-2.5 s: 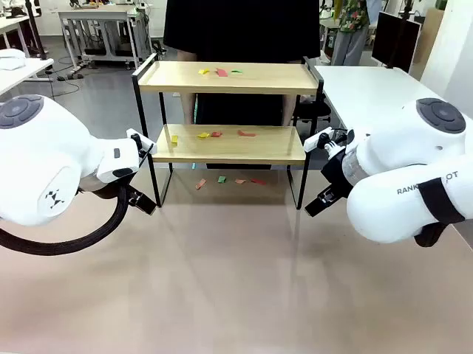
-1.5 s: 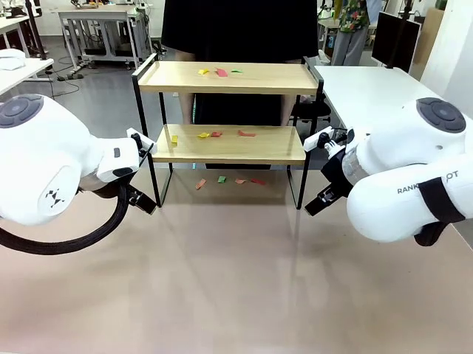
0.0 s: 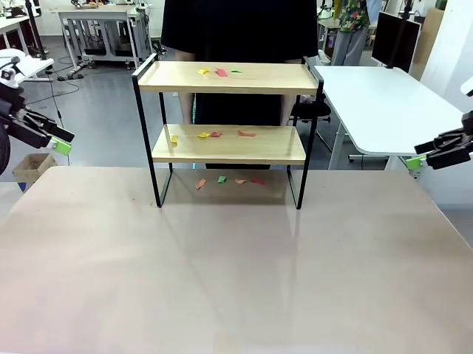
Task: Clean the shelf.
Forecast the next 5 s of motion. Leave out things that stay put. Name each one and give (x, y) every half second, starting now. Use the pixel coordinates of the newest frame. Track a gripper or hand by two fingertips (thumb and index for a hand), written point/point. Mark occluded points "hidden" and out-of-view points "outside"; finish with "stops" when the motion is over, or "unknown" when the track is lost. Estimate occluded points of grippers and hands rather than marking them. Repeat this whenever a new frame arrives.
turquoise microfiber duster: (197, 133) (197, 133) (197, 133) (197, 133) (197, 133) (197, 133) (197, 133) (194, 128) (180, 114) (153, 96) (130, 81)
hand on the left: outside outside outside outside outside outside outside outside (170, 123)/(165, 131) (142, 103)/(134, 111) (118, 87)/(109, 95)
robot's left gripper: (69, 152)/(73, 140) (70, 146)/(75, 135) (53, 131)/(65, 124) (56, 138)/(69, 124) (59, 144)/(73, 129) (55, 138)/(69, 122) stops
robot's right gripper: (416, 151)/(408, 163) (418, 147)/(410, 159) (424, 136)/(425, 149) (433, 134)/(436, 145) (436, 134)/(440, 146) (440, 125)/(443, 138) stops

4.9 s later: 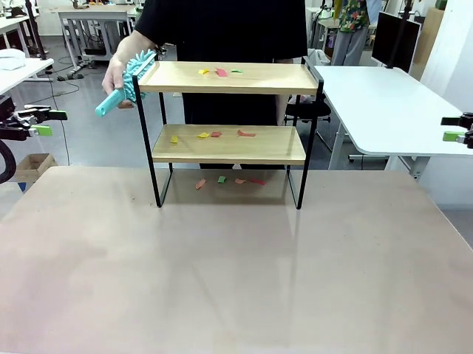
turquoise microfiber duster: (131, 81) (128, 81) (130, 78) (131, 78) (131, 79) (131, 79) (129, 78) (128, 79) (126, 79) (124, 79) (121, 79)
hand on the left: (119, 87)/(109, 95) (115, 86)/(106, 94) (116, 83)/(106, 90) (117, 83)/(107, 91) (117, 84)/(108, 91) (116, 84)/(108, 91) (115, 83)/(106, 91) (113, 83)/(105, 91) (111, 84)/(102, 90) (109, 84)/(100, 90) (121, 95)/(113, 100)
robot's left gripper: (53, 135)/(68, 119) (48, 124)/(62, 109) (51, 79)/(55, 71) (77, 69)/(68, 63) (73, 67)/(65, 60) (92, 61)/(72, 49) (105, 85)/(79, 72) (112, 96)/(83, 85) (108, 110)/(90, 104) (107, 112)/(91, 106) (96, 109)/(91, 108)

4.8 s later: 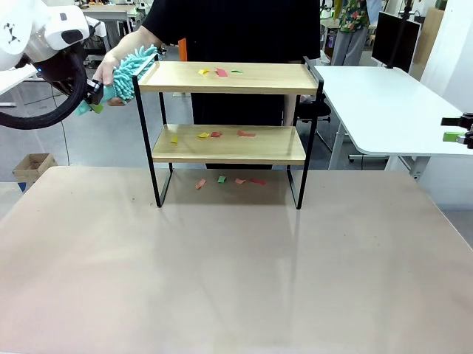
turquoise microfiber duster: (123, 79) (118, 79) (113, 79) (108, 81) (92, 89) (42, 132) (46, 186) (55, 210) (53, 208) stops
hand on the left: (108, 83)/(98, 89) (142, 112)/(134, 116) (162, 130)/(155, 132) outside outside outside outside outside outside outside outside
hand on the right: outside outside outside outside outside outside outside outside outside (253, 37)/(252, 48) (248, 59)/(245, 66)
robot's left gripper: (100, 111)/(94, 109) (92, 108)/(88, 107) (92, 109)/(87, 108) (92, 109)/(87, 108) (61, 110)/(56, 108) outside outside outside outside stops

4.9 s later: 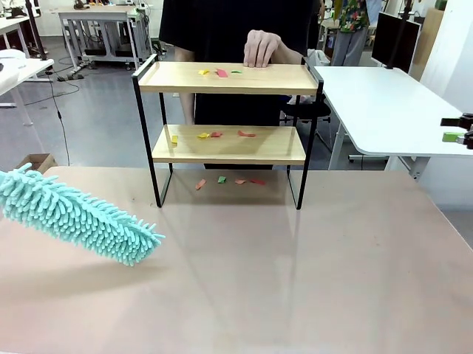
turquoise microfiber duster: (52, 207) (52, 207) (55, 205) (107, 164) (248, 31) (273, 0) (288, 10) (286, 14) (291, 27) (295, 47) (297, 65)
robot's left gripper: outside outside outside outside (98, 34)/(99, 34) outside (250, 12)/(242, 13) (267, 19)/(259, 20) (300, 47)/(292, 48) (314, 69)/(306, 70) (312, 93)/(305, 94)

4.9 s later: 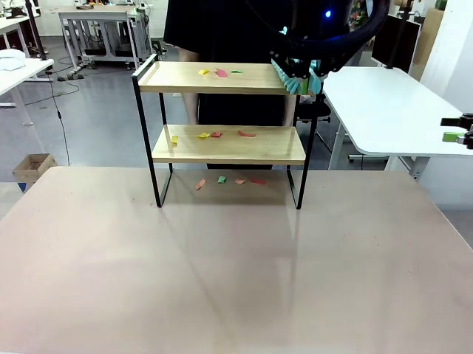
turquoise microfiber duster: (298, 65) (295, 66) (272, 65) (190, 60) (116, 31) (122, 33) (155, 22) (150, 37) (144, 52) (144, 57) (87, 148)
yellow paper scrap: (203, 72) (203, 72) (203, 72) (160, 72) (101, 173) (117, 212) stops
pink paper scrap: (221, 72) (221, 72) (221, 72) (168, 72) (135, 184) (134, 251) stops
green paper scrap: (236, 72) (236, 72) (236, 72) hidden (137, 164) (140, 203) stops
robot's left gripper: (314, 91)/(307, 92) (310, 94)/(303, 95) (284, 93)/(278, 93) (195, 87)/(189, 86) (118, 57)/(110, 55) (122, 61)/(115, 59) (134, 40)/(127, 39) (86, 59)/(82, 58) (86, 62)/(81, 62) (38, 61)/(37, 61) outside

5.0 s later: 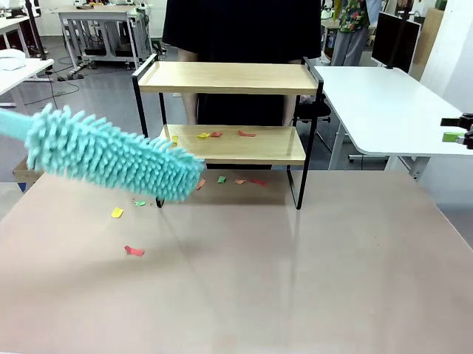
turquoise microfiber duster: (87, 148) (81, 215) (81, 235) (81, 233) (81, 233) (81, 233) (83, 232) (92, 228) (115, 214) (188, 160) (231, 138)
robot's left gripper: outside outside outside outside outside outside outside outside outside (98, 168)/(97, 168) (199, 160)/(194, 160)

